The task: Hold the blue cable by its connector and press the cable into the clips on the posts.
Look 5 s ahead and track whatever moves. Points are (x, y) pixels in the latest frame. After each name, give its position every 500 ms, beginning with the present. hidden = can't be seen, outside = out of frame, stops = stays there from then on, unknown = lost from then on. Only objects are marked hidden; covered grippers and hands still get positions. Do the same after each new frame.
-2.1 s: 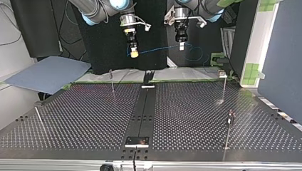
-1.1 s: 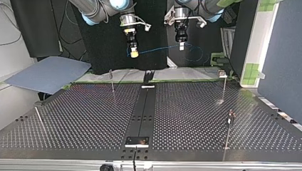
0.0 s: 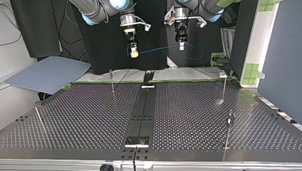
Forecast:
blue cable: (180, 46) (180, 46) (180, 46) (180, 46) (180, 46) (180, 46) (180, 46) (179, 48) (179, 55) (184, 65) (192, 72)
robot's left gripper: (182, 49) (182, 49) (182, 49) (182, 49) (182, 49) (181, 49) (178, 47) (177, 47) (177, 59) (187, 69) (200, 76)
robot's right gripper: (135, 54) (135, 54) (135, 54) (135, 54) (136, 51) (136, 47) (136, 47) (134, 50) (134, 67) (138, 79) (146, 85)

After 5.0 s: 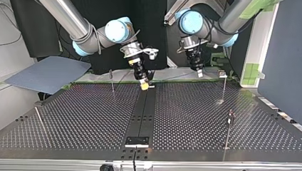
blue cable: (192, 72) (202, 79) (211, 84) (215, 91) (217, 98) (218, 102) (220, 106) (222, 110) (223, 116) (224, 119) (223, 119)
robot's left gripper: (200, 76) (218, 81) (232, 86) (245, 95) (251, 108) (251, 114) (256, 119) (257, 131) (260, 136) (263, 143) (258, 142)
robot's right gripper: (146, 85) (155, 92) (162, 93) (161, 96) (162, 100) (161, 102) (160, 105) (158, 107) (154, 111) (156, 116) (151, 126)

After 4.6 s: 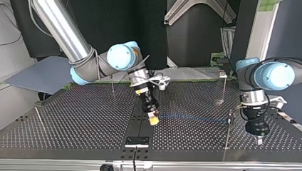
robot's left gripper: (260, 143) (257, 142) (258, 140) (248, 132) (243, 117) (243, 114) (239, 100) (236, 102) (235, 101) (236, 105) (235, 105)
robot's right gripper: (156, 118) (151, 126) (152, 125) (151, 125) (152, 125) (153, 124) (153, 123) (154, 123) stops

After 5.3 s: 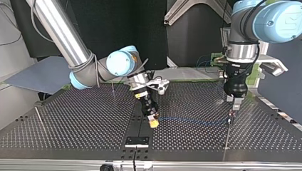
robot's left gripper: (234, 104) (229, 103) (214, 104) (211, 117) (217, 126) (211, 128) (209, 131) (212, 131) (209, 132) (216, 130) (215, 130)

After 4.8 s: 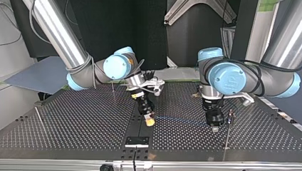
blue cable: (220, 121) (219, 120) (218, 118) (213, 111) (210, 105) (208, 102) (206, 101) (203, 101) (200, 101) (196, 100) (192, 98)
robot's left gripper: (216, 131) (215, 131) (210, 127) (196, 111) (187, 96) (180, 86) (171, 77) (165, 72) (159, 68) (152, 66) (141, 59)
robot's right gripper: (152, 119) (152, 119) (150, 113) (145, 100) (142, 91) (135, 81) (129, 72) (122, 59) (112, 53) (102, 54) (92, 60)

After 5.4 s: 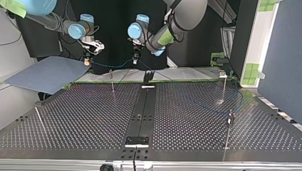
blue cable: (190, 97) (187, 96) (186, 96) (185, 98) (184, 100) (184, 100) (183, 101) (182, 102) stops
robot's left gripper: (136, 63) (132, 64) (128, 67) (126, 69) (126, 75) (127, 77) (127, 79) (128, 84) (129, 86) stops
robot's right gripper: (89, 62) (83, 62) (79, 67) (78, 68) (77, 69) (77, 70) (77, 72) (75, 76) (76, 79) (75, 82) (78, 82)

